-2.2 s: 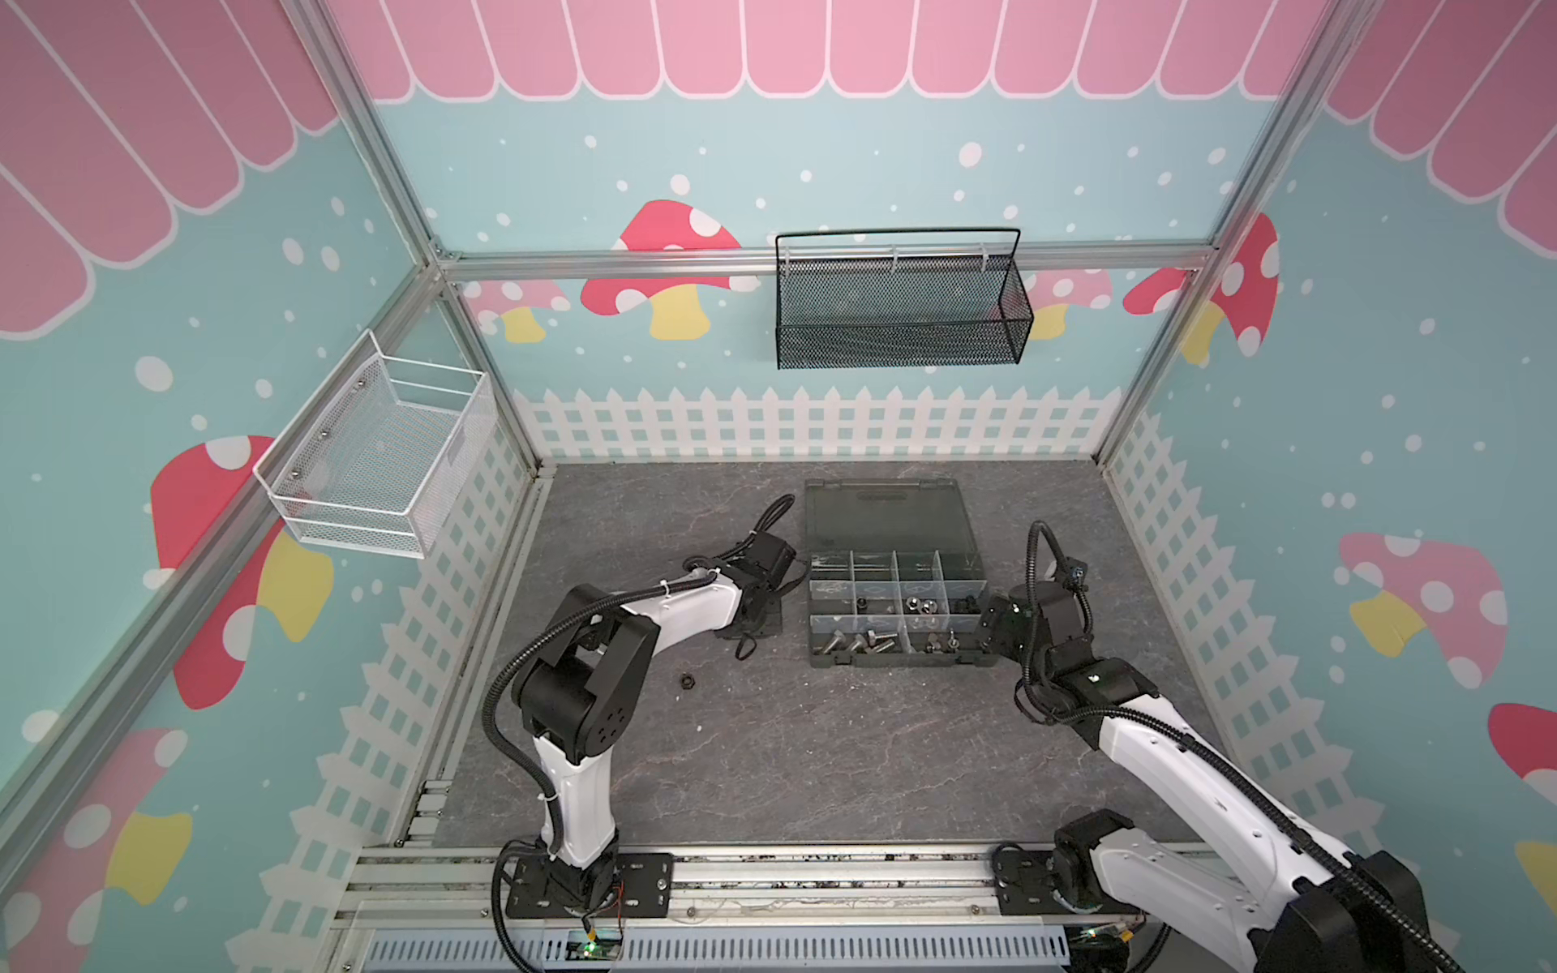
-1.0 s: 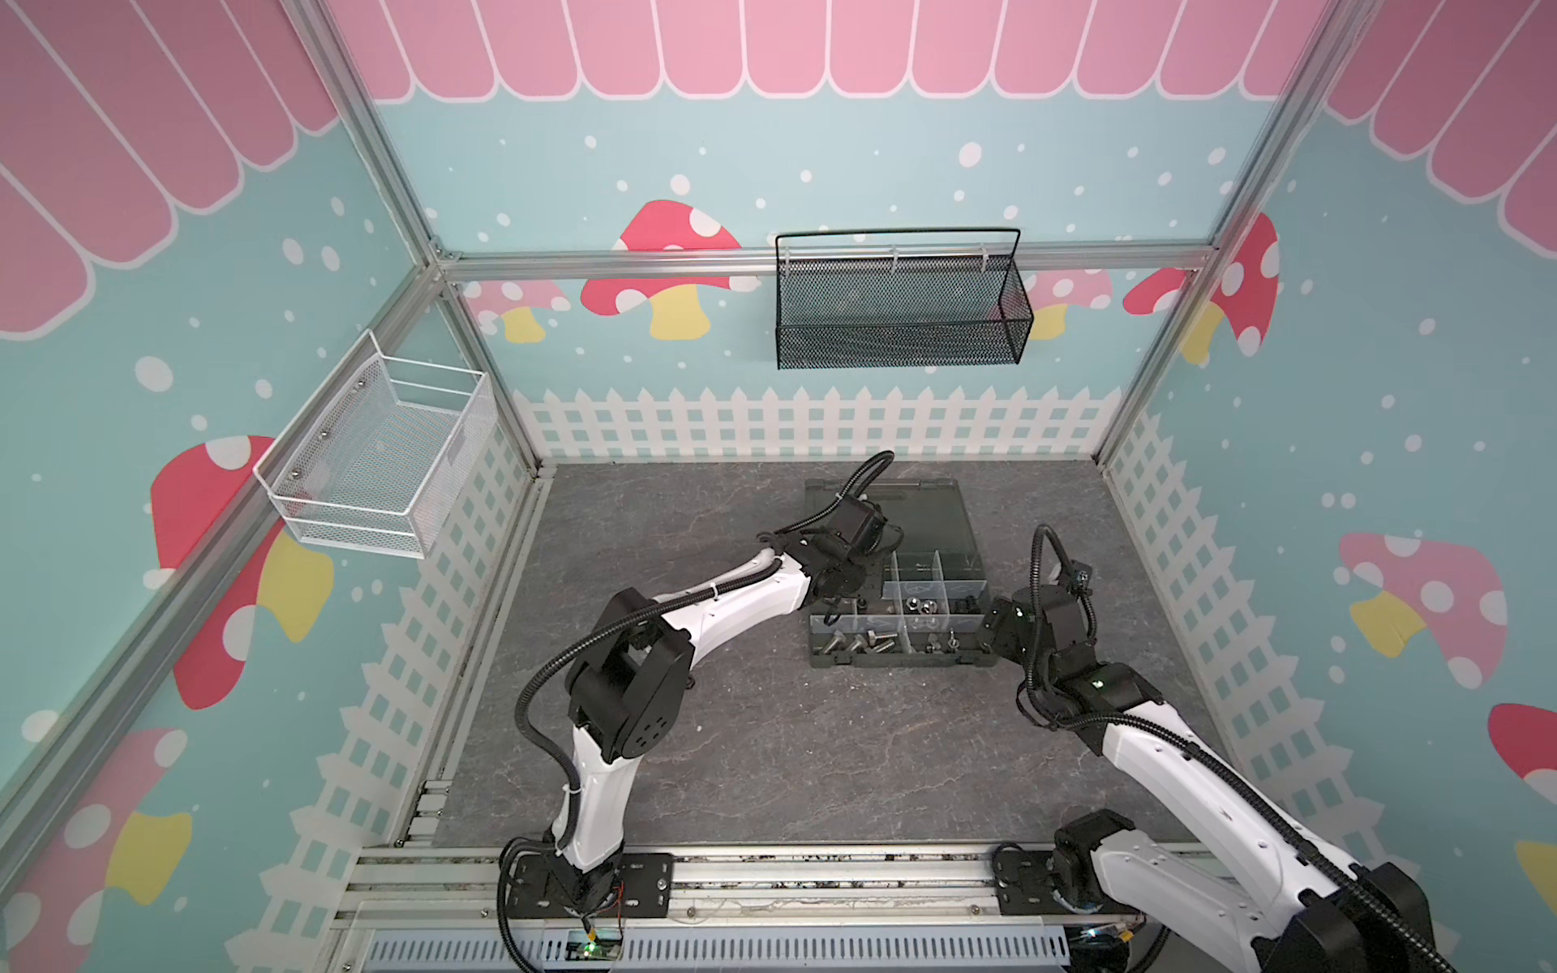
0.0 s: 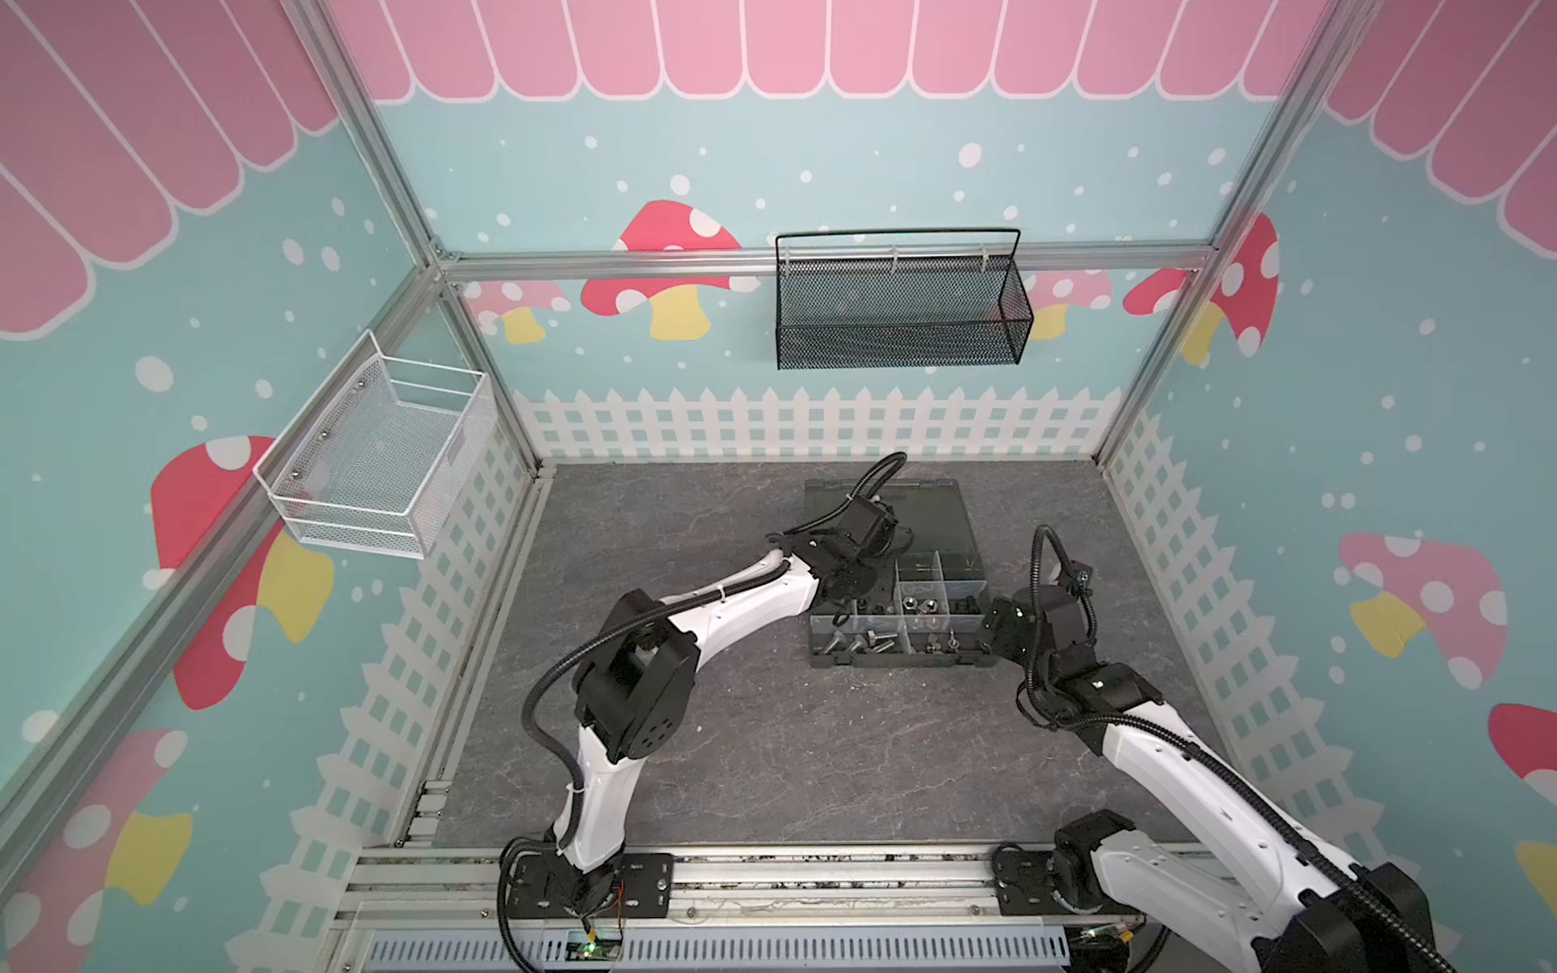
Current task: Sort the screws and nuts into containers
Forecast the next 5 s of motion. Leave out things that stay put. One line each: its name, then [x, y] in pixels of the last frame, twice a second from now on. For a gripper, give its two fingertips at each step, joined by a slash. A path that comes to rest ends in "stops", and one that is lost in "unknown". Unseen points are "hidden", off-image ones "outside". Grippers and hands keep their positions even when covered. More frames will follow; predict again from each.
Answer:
robot's left gripper: [867, 577]/[891, 579] [796, 571]/[847, 574] [687, 645]/[739, 639] [659, 690]/[699, 681] [670, 695]/[702, 686] [676, 693]/[702, 687] [680, 686]/[696, 681] [683, 681]/[695, 678] [771, 609]/[783, 608] [861, 578]/[872, 578] [874, 587]/[895, 588]

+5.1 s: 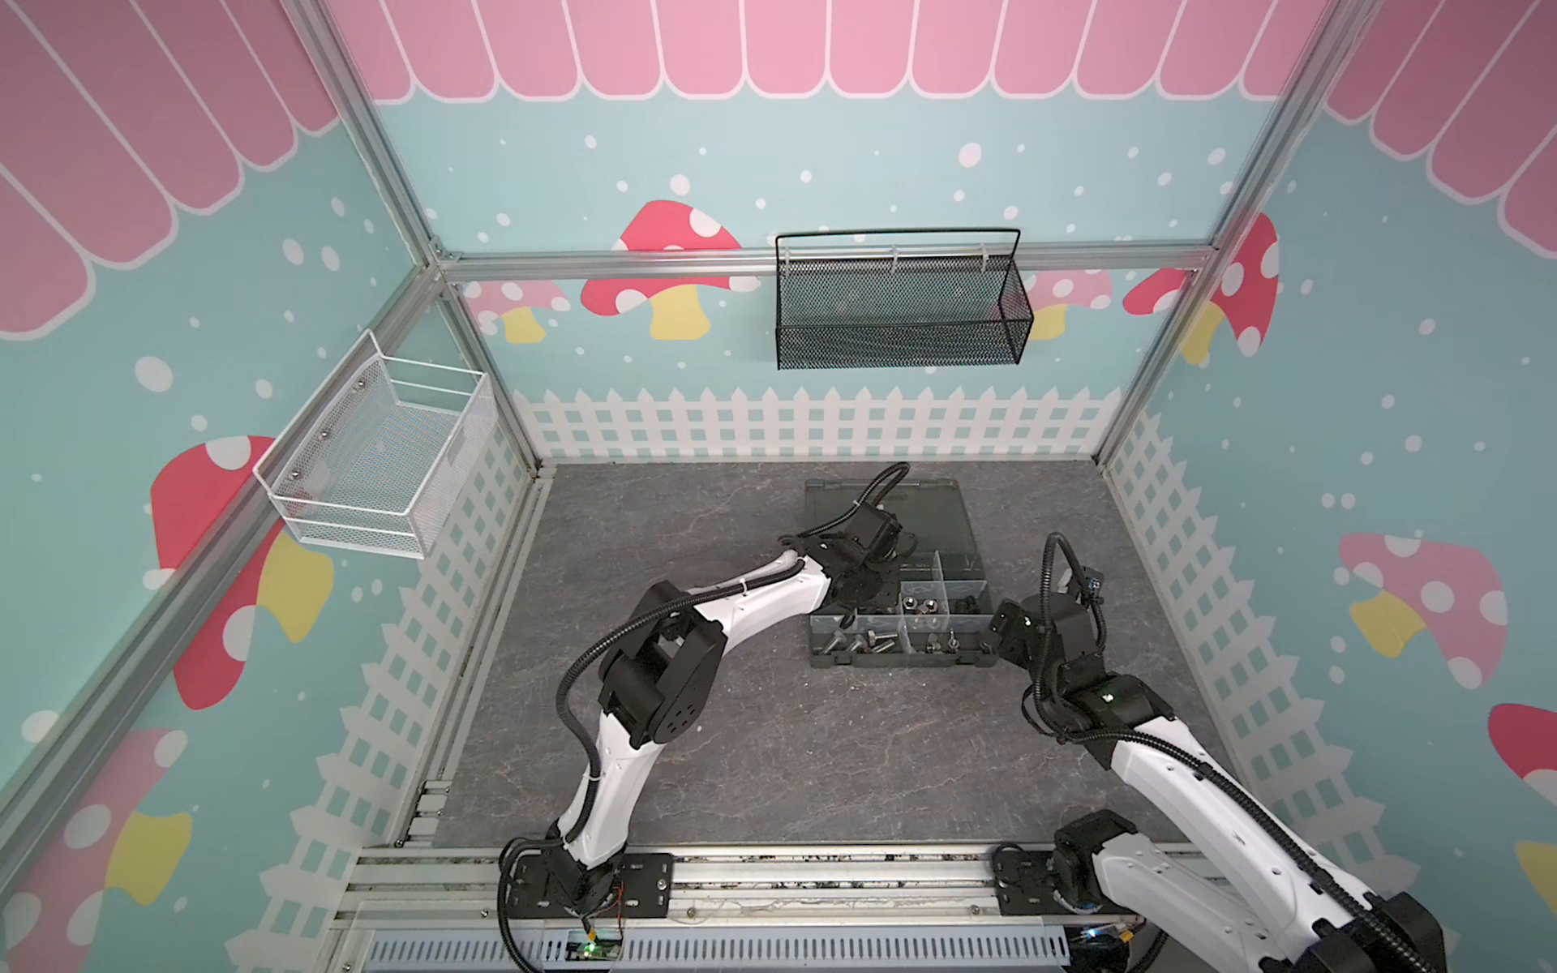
robot's left gripper: [874, 587]/[897, 589] [864, 567]/[893, 569] [748, 561]/[810, 558] [616, 602]/[676, 578] [571, 619]/[630, 589] [546, 620]/[607, 591] [570, 598]/[630, 581] [598, 571]/[656, 567] stops
robot's right gripper: [1002, 607]/[1061, 635] [1002, 608]/[1062, 635] [1008, 606]/[1069, 634] [1018, 595]/[1081, 622] [1028, 600]/[1093, 624] [1037, 607]/[1103, 629] [1055, 591]/[1121, 614] [1058, 594]/[1124, 616] [1032, 599]/[1096, 609] [1012, 581]/[1074, 581] [1002, 587]/[1062, 581]

